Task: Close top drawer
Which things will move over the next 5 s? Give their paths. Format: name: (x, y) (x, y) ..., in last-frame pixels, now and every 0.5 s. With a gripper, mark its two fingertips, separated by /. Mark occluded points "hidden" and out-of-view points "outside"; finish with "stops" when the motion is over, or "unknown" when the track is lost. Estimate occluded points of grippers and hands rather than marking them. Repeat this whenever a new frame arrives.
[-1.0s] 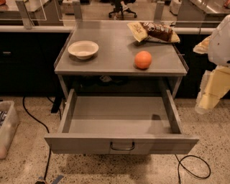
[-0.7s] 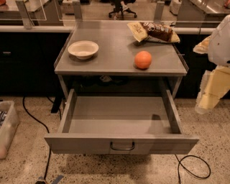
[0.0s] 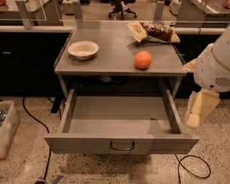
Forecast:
gray drawer with metal handle: (121, 121) (121, 121) (121, 121) (121, 121) (121, 121) (121, 121) (121, 121) (121, 121) (121, 121) (121, 119) (121, 117)
robot gripper with yellow fingers: (183, 69)/(190, 126) (167, 97)/(171, 154) (161, 113)/(163, 159) (160, 123)/(161, 151) (158, 133)/(158, 143) (153, 149)/(153, 153) (144, 165)/(144, 169) (145, 161)/(145, 165) (147, 153)/(148, 156) (145, 149)/(145, 152) (142, 145)/(143, 149)

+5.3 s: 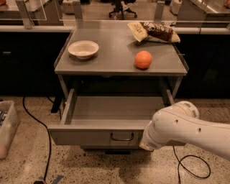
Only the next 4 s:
gray drawer with metal handle: (121, 115) (121, 109) (121, 103) (121, 102) (120, 99) (120, 98) (120, 97) (120, 92) (120, 90)
robot gripper with yellow fingers: (141, 143)/(141, 146) (142, 136)/(142, 139) (142, 129)/(143, 133) (141, 127)/(142, 130) (138, 119)/(138, 123) (139, 118)/(139, 121) (139, 116)/(140, 120) (142, 108)/(142, 111) (143, 105)/(143, 109)

